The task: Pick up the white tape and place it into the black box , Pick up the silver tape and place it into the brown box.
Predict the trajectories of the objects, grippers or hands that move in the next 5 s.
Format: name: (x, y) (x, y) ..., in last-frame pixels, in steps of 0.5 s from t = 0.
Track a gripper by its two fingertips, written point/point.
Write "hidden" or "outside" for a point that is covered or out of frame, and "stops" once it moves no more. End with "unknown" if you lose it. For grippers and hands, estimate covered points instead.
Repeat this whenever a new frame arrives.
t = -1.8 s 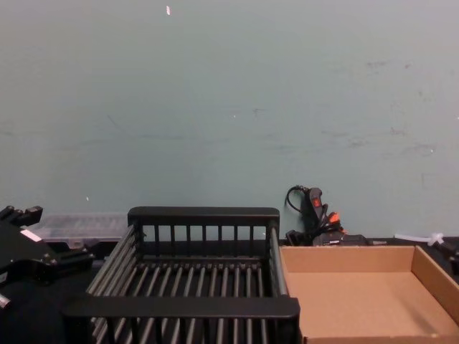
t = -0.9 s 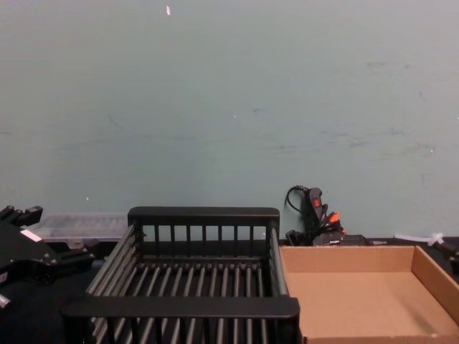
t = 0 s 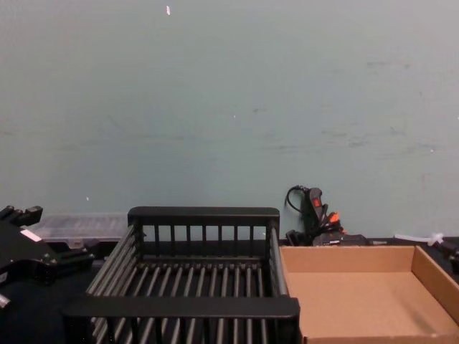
robot's right gripper: (445, 240)/outside (442, 237)/outside (440, 254)/outside (436, 300)/outside outside outside outside outside outside outside outside

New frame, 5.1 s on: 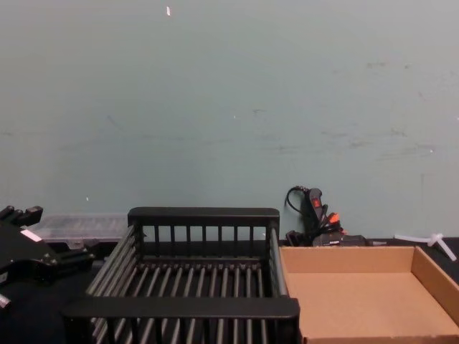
silver tape roll: hidden hidden hidden hidden (416, 245) (398, 242) (383, 242) (382, 259) (391, 274) (400, 289) (404, 292)
robot's right gripper: outside outside outside (451, 262)/outside (426, 215)/(435, 211) (400, 201)/(409, 197) (393, 222)/(401, 217) (392, 236)/(400, 232) (388, 238)/(403, 229) (375, 243)/(413, 223) (371, 246)/(419, 221)

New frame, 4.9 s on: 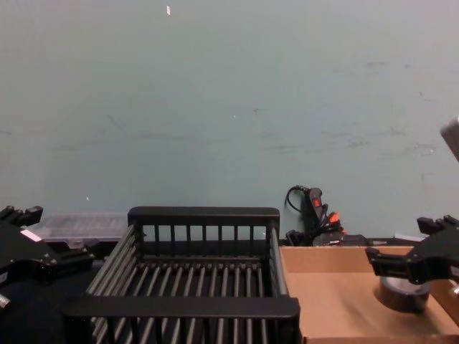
robot's right gripper: (371, 246)/(419, 221) (371, 236)/(420, 211) (367, 248)/(417, 219) (345, 320)/(392, 283) outside outside outside outside outside outside outside

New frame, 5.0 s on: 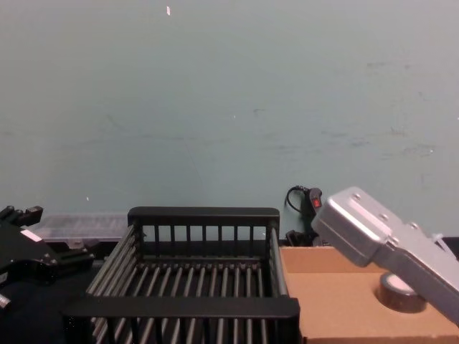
white tape roll: hidden hidden hidden hidden hidden hidden hidden hidden hidden (263, 286) (246, 260)
robot's right gripper: outside outside outside outside outside outside outside outside (295, 312)/(300, 307) (288, 244)/(293, 241) (272, 198)/(278, 195)

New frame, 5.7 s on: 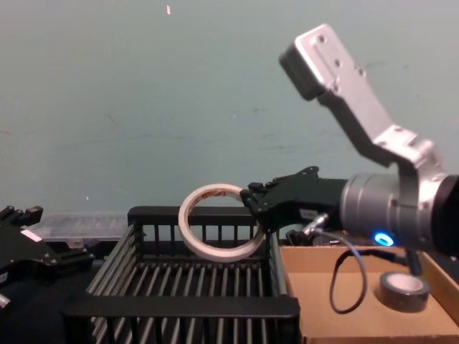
white tape roll: (222, 223) (220, 239) (219, 249) (230, 262) (234, 272) (232, 276) stops
robot's right gripper: (246, 189)/(251, 186) (241, 209)/(245, 205) (240, 216)/(245, 212) (234, 220)/(248, 208) (224, 227)/(257, 200) (219, 232)/(262, 196) (244, 207)/(291, 173) (324, 200)/(375, 168) (384, 245)/(436, 212) (394, 273)/(444, 240) (393, 272)/(444, 239)

